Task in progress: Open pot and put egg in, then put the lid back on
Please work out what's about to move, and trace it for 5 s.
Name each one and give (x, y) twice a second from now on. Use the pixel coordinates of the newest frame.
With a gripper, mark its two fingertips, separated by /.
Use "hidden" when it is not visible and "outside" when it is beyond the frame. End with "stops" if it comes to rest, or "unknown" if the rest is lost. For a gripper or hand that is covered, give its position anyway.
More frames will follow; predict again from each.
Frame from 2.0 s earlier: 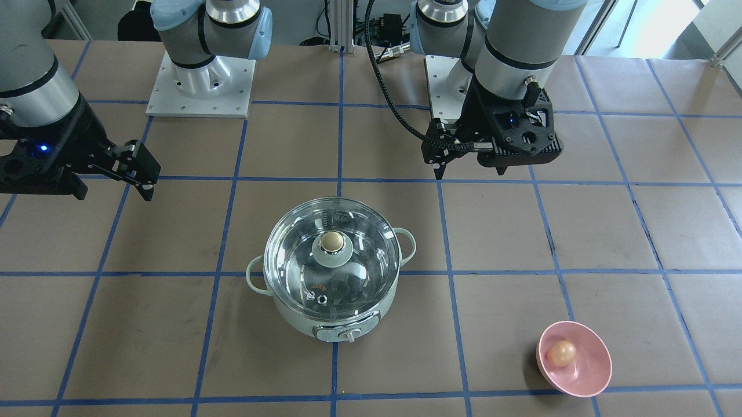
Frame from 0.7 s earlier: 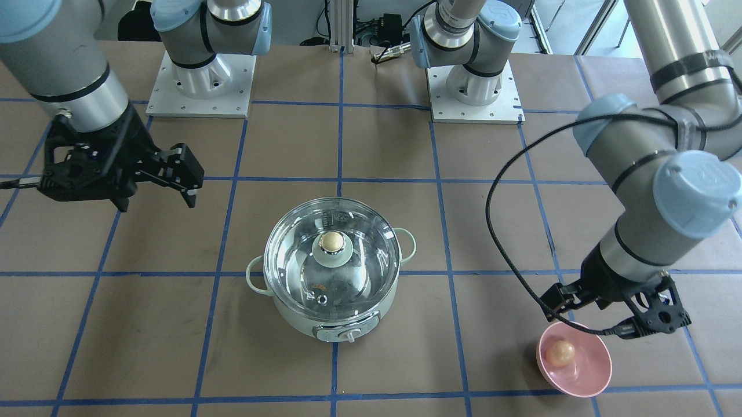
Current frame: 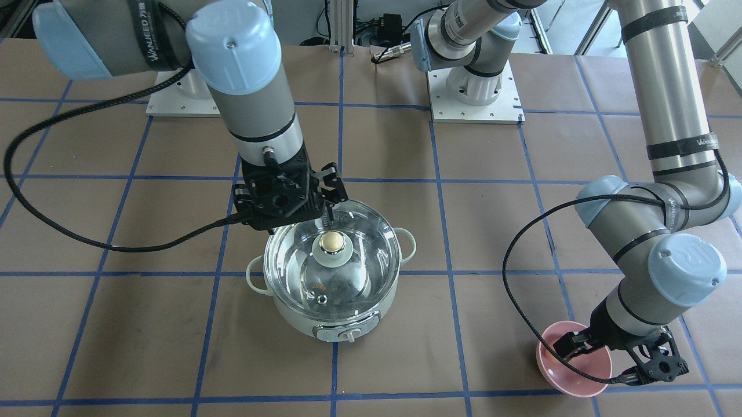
glass pot lid with knob: (332, 255) (332, 255) (332, 255) (332, 255) (332, 255) (332, 255) (333, 255) (311, 251) (267, 245) (173, 234) (127, 227)
brown egg: (561, 353) (561, 353) (561, 353) (561, 353) (561, 353) (567, 352) (575, 351) (583, 339) (591, 319) (591, 319) (552, 312)
robot's left gripper: (607, 346)/(564, 357) (599, 354)/(555, 360) (594, 355)/(550, 358) (593, 354)/(549, 357) (588, 355)/(547, 357) (578, 357)/(553, 358) (582, 357)/(557, 358) (605, 335)/(580, 337) (609, 319)/(584, 322) (610, 321)/(585, 324) (577, 318)/(551, 321)
robot's right gripper: (325, 219)/(269, 230) (367, 223)/(316, 237) (370, 227)/(321, 241) (367, 230)/(318, 243) (363, 229)/(315, 241) (363, 232)/(315, 244) (349, 239)/(322, 243) (345, 235)/(319, 238) (282, 219)/(252, 221) (160, 207)/(128, 205) (135, 201)/(102, 200)

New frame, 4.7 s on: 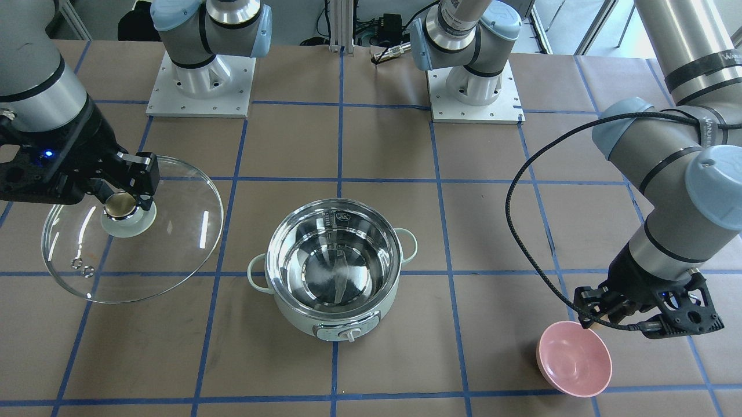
glass pot lid with knob: (132, 229) (124, 225) (118, 222) (116, 221) (114, 220) (142, 220) (199, 218) (252, 221) (299, 231) (331, 241) (333, 247)
brown egg: (591, 319) (522, 307) (413, 274) (340, 255) (338, 270) (340, 283) (347, 293) (353, 301) stops
robot's left gripper: (605, 320)/(580, 323) (533, 311)/(506, 313) (389, 271)/(361, 271) (349, 251)/(324, 249) (357, 248)/(314, 245) (367, 233)/(313, 229) (452, 146)/(394, 147) (494, 122)/(438, 125) (503, 128)/(447, 127) stops
robot's right gripper: (142, 205)/(109, 203) (135, 201)/(102, 199) (134, 200)/(101, 198) (132, 199)/(99, 198) (129, 199)/(95, 197) (136, 196)/(102, 195) (186, 197)/(154, 200) (278, 194)/(248, 200) (332, 211)/(306, 219) (342, 216)/(318, 225) (344, 223)/(320, 233)

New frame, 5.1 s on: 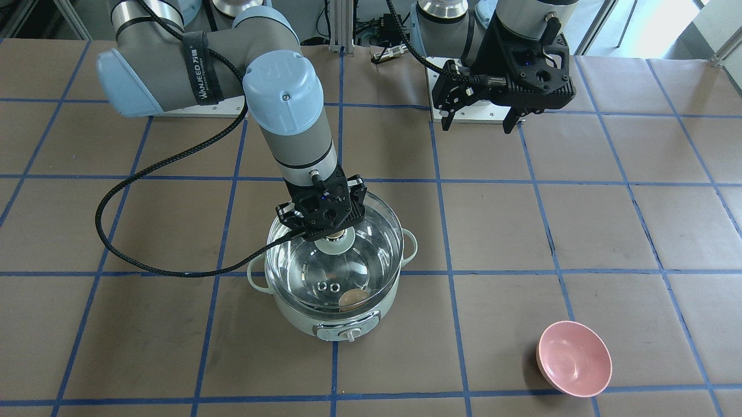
robot's right gripper: (344, 224)/(320, 234) (344, 227)/(321, 237) (345, 229)/(321, 238) (347, 232)/(323, 242) stops

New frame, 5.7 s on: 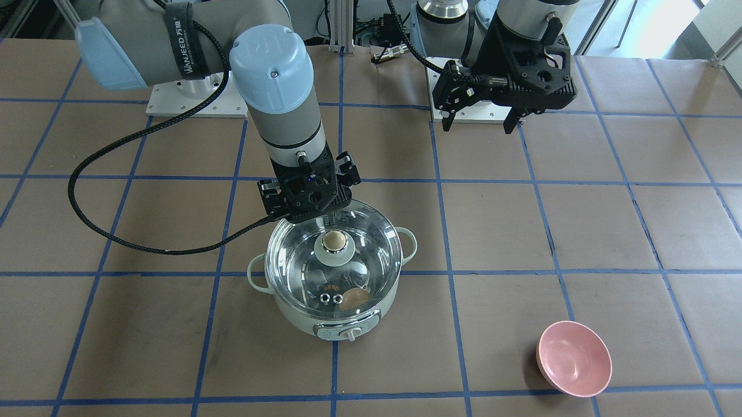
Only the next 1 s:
robot's right gripper: (342, 200)/(293, 217) (244, 206)/(185, 213) (171, 196)/(108, 194)

